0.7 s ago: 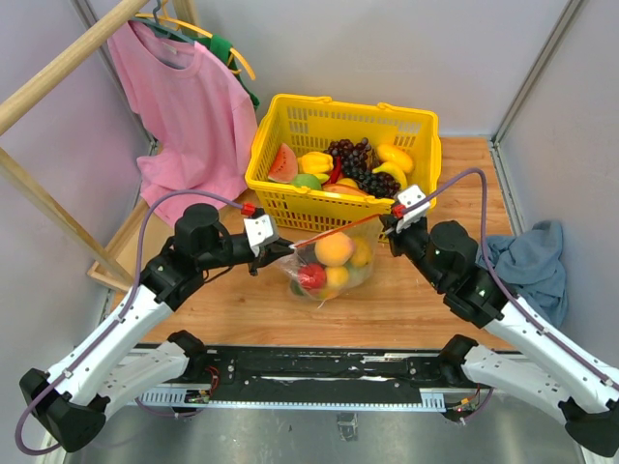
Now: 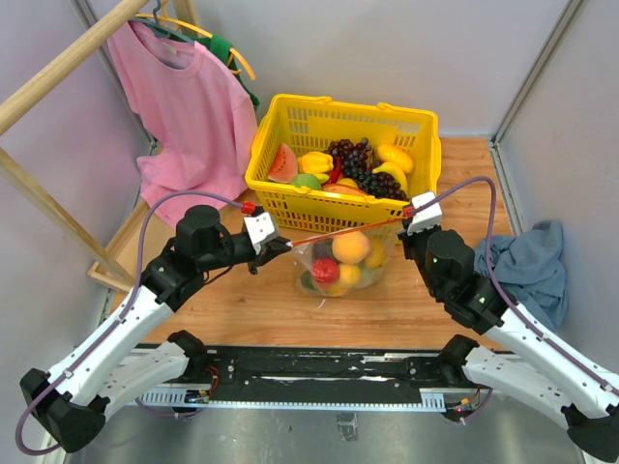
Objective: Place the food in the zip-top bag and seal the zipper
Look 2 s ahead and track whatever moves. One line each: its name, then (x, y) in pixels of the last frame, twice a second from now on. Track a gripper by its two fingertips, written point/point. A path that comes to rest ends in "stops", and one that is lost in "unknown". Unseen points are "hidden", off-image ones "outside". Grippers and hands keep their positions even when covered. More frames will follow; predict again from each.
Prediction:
clear zip-top bag of fruit: (344, 259) (336, 256) (326, 250) stops
robot's left gripper: (289, 244)/(290, 246) (286, 241)/(287, 243) (269, 231)/(272, 232) (227, 213)/(260, 225) (181, 214)/(218, 218)
robot's right gripper: (408, 219)/(409, 218) (394, 217)/(395, 216) (387, 219)/(412, 209) (413, 218)/(456, 209) (454, 225)/(501, 226)

